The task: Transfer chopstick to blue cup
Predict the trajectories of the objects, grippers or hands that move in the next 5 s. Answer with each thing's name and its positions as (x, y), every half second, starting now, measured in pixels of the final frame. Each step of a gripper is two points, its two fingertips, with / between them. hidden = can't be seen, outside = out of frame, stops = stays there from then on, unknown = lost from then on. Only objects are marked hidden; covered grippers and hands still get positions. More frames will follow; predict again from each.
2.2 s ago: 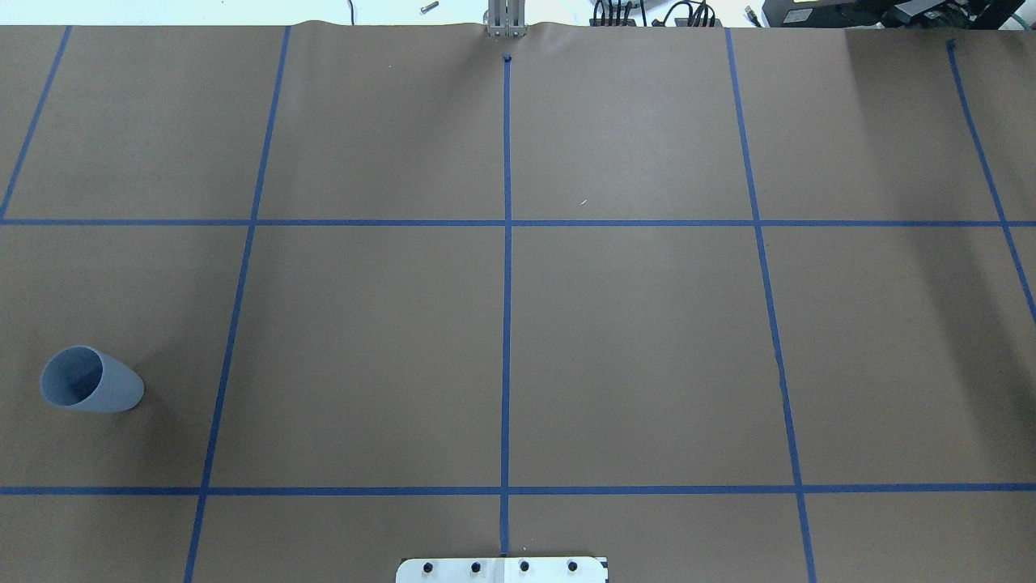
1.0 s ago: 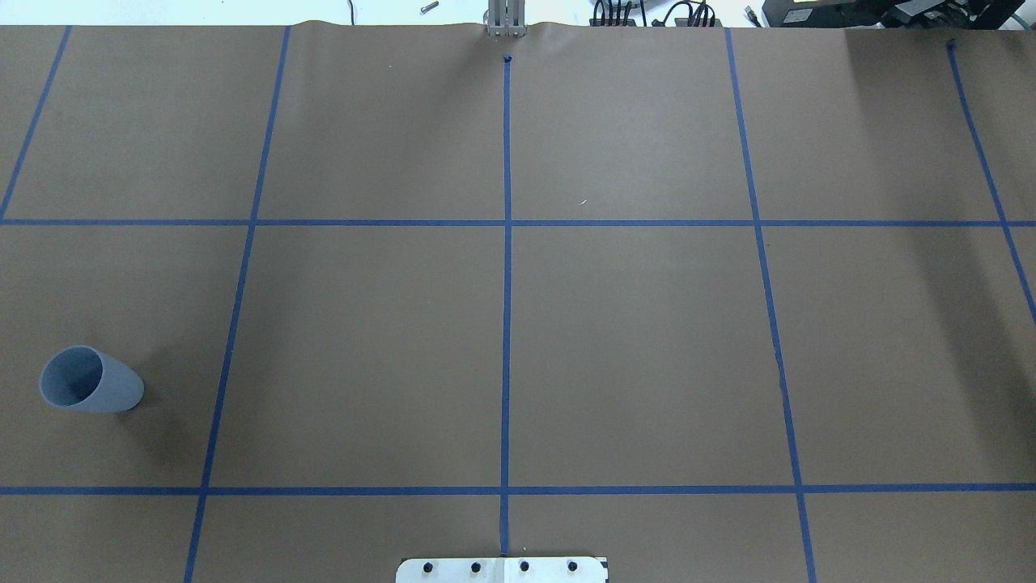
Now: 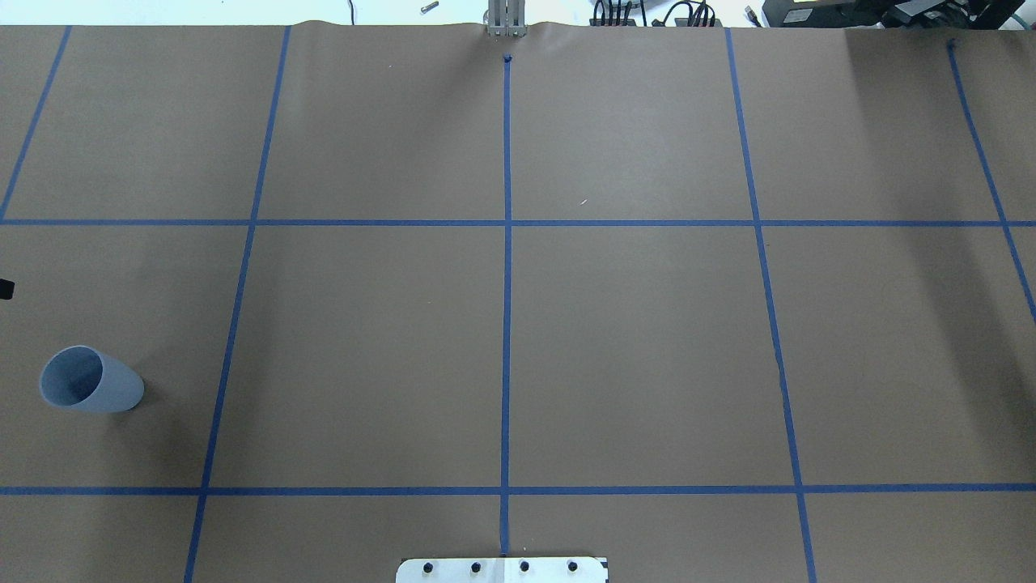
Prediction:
blue cup: (91, 381) (91, 381) (91, 381) (91, 381) (98, 374) (187, 329) (331, 258) (460, 199) (480, 226) (500, 253) (500, 254)
robot's left gripper: outside/(8, 287) (13, 336)/(67, 332) (17, 357)/(70, 356) (33, 369)/(80, 369) (69, 370)/(72, 370) (106, 329)/(108, 329) (270, 207)/(273, 206) (429, 199)/(432, 198) (471, 232)/(474, 231) (476, 247)/(481, 246) (452, 233)/(506, 224)

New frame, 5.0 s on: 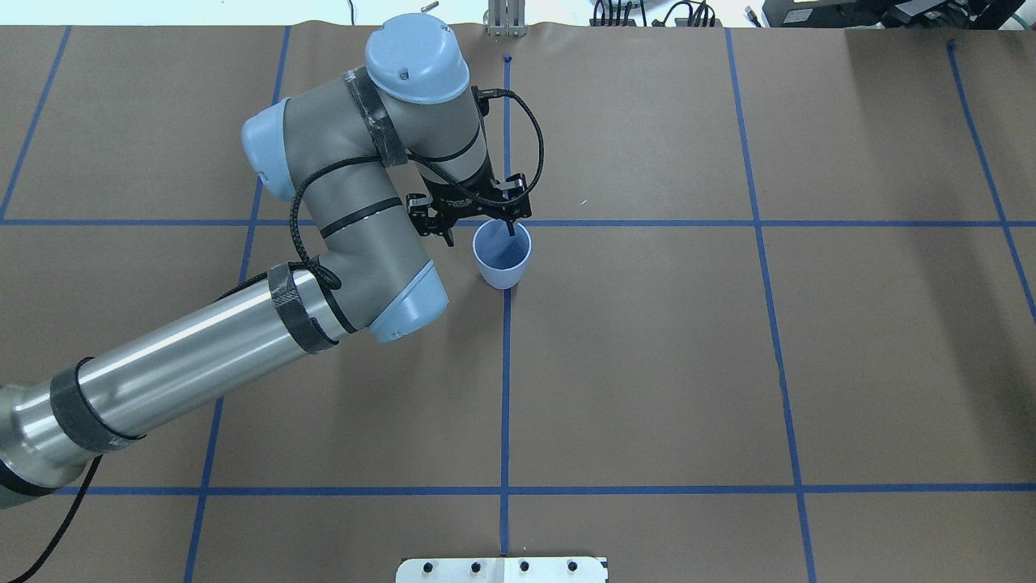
robot's left gripper: (455, 237)/(506, 228) (420, 193)/(485, 179) (412, 191)/(477, 176) (403, 196)/(468, 181) (396, 201)/(461, 187) (392, 205)/(457, 190) stops

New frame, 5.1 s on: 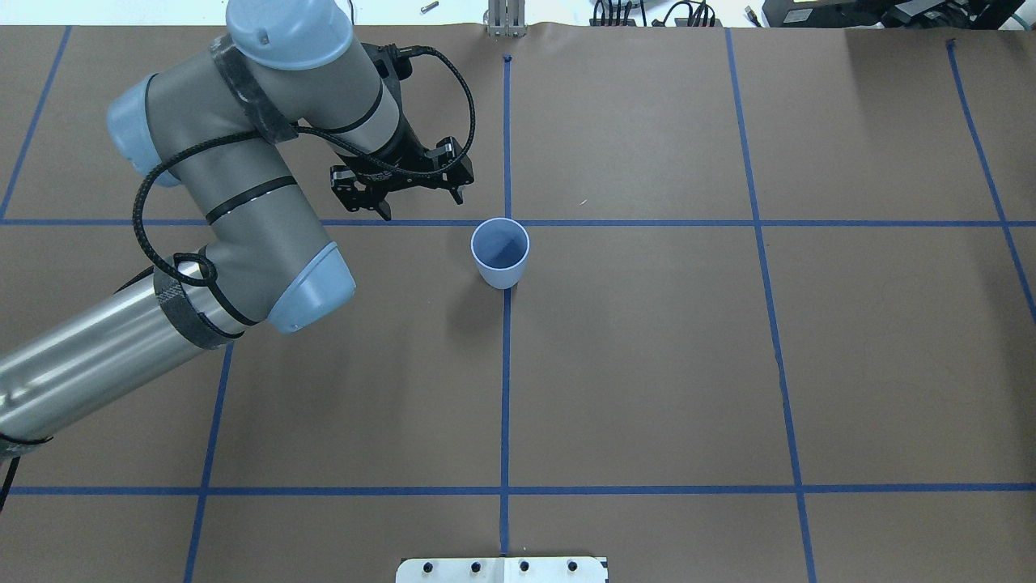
pink chopstick: hidden hidden hidden hidden hidden hidden (902, 43) (714, 49) (616, 85) (541, 119) (510, 144)
robot's left gripper: (392, 212)/(457, 198) (392, 212)/(457, 198) (391, 213)/(456, 199) (388, 215)/(453, 201) (386, 216)/(450, 201) (374, 204)/(439, 189) (304, 164)/(369, 157) (253, 147)/(318, 142) (204, 139)/(269, 137) (147, 128)/(211, 130) (127, 123)/(190, 125)
robot's right gripper: outside outside outside outside outside outside outside outside (606, 28)/(614, 30) (531, 76)/(538, 77) (506, 99)/(513, 99)

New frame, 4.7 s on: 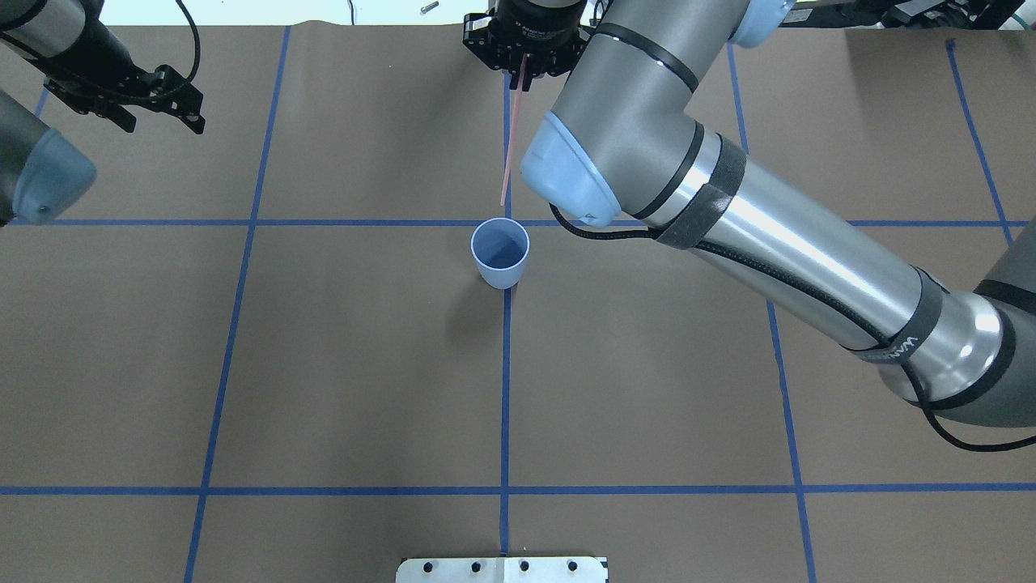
pink chopstick: (513, 133) (508, 150) (506, 179) (509, 210) (504, 212) stops
robot's left gripper: (137, 126)/(201, 128) (124, 122)/(188, 125) (124, 123)/(187, 125) (123, 125)/(186, 127) (123, 127)/(186, 129) (117, 118)/(180, 120) (40, 93)/(102, 101) outside outside outside outside
robot's right gripper: (517, 85)/(523, 86) (505, 107)/(512, 108) (505, 141)/(512, 141) (507, 175)/(513, 175) (494, 181)/(521, 181) (550, 123)/(620, 129) (805, 107)/(879, 108) outside outside outside outside

